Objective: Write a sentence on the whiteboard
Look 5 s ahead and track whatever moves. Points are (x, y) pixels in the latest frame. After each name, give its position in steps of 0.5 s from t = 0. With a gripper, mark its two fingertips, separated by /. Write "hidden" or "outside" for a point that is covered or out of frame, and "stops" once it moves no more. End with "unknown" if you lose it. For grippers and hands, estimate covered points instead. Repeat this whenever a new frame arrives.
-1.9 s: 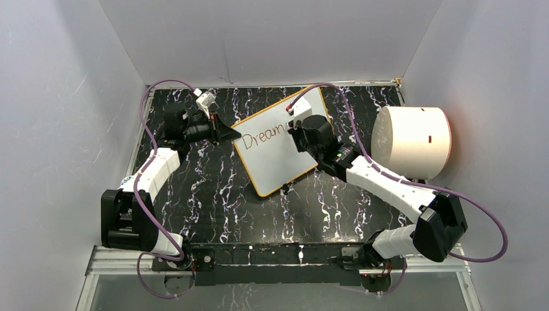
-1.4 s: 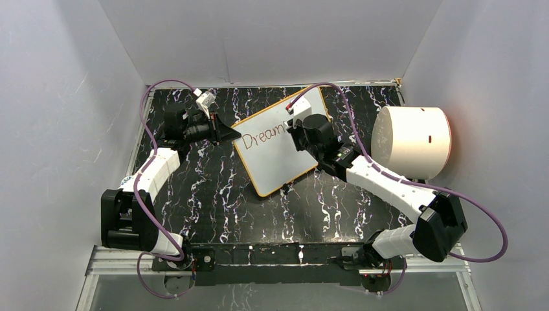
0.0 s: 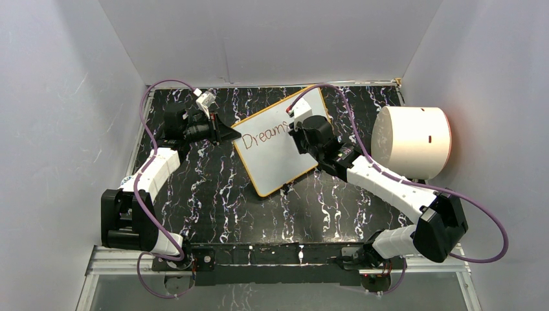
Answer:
white marker pen: (291, 130) (291, 131) (291, 132) (292, 139) (290, 149) (281, 161) (269, 168) (264, 166) stops
robot's right gripper: (296, 135)/(298, 134) (296, 139)/(298, 138) (295, 139)/(296, 138) (297, 138)/(298, 137) (293, 152)/(295, 151) (286, 167)/(287, 166) (276, 170)/(278, 169) (272, 165)/(273, 164) stops

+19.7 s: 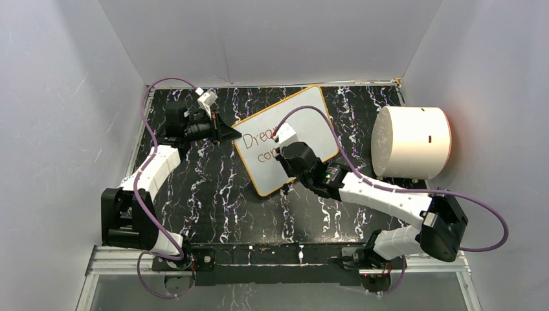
white marker pen: (277, 155) (275, 155) (275, 155) (277, 154) (278, 152) (281, 155) (284, 156) (287, 151) stops

